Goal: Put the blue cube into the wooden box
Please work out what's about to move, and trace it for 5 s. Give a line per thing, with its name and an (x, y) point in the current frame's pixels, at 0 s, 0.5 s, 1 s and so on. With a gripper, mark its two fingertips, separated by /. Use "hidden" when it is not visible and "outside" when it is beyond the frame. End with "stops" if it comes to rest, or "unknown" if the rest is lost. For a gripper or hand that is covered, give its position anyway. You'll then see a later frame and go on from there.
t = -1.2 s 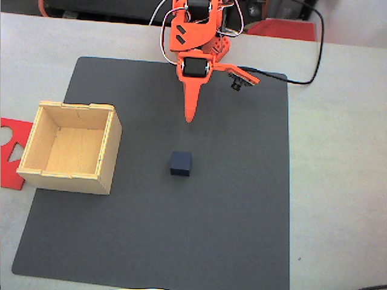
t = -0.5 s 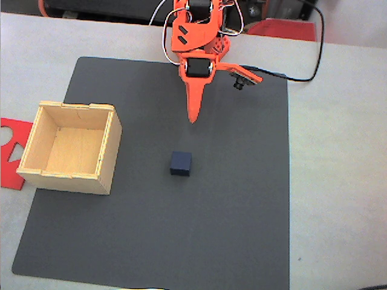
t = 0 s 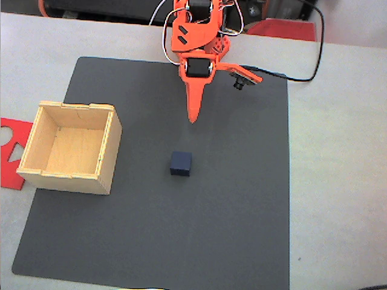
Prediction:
dark blue cube: (181, 164) (181, 164) (181, 164) (181, 164) (180, 164) (181, 164) (181, 164) (182, 164) (182, 160) (179, 159) (122, 143)
gripper: (193, 123)/(193, 123) (192, 123)/(192, 124) (176, 126)/(172, 134) (174, 153)/(171, 169) (183, 157)/(181, 176) (187, 145)/(184, 167) (174, 144)/(169, 166) (174, 149)/(171, 173) (182, 149)/(182, 172) (181, 152)/(182, 166) (125, 143)/(121, 156)

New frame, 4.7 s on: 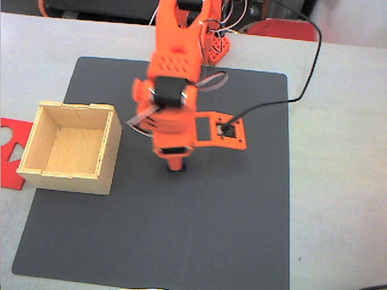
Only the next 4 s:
dark blue cube: (177, 159) (86, 132) (58, 118) (74, 140) (72, 145) (69, 150) stops
gripper: (176, 152)/(177, 166) (92, 123)/(84, 134) (63, 110)/(52, 119) (76, 134)/(67, 144) (84, 139)/(74, 152) (82, 134)/(80, 137) (101, 21)/(101, 21) outside (180, 82)/(180, 82)

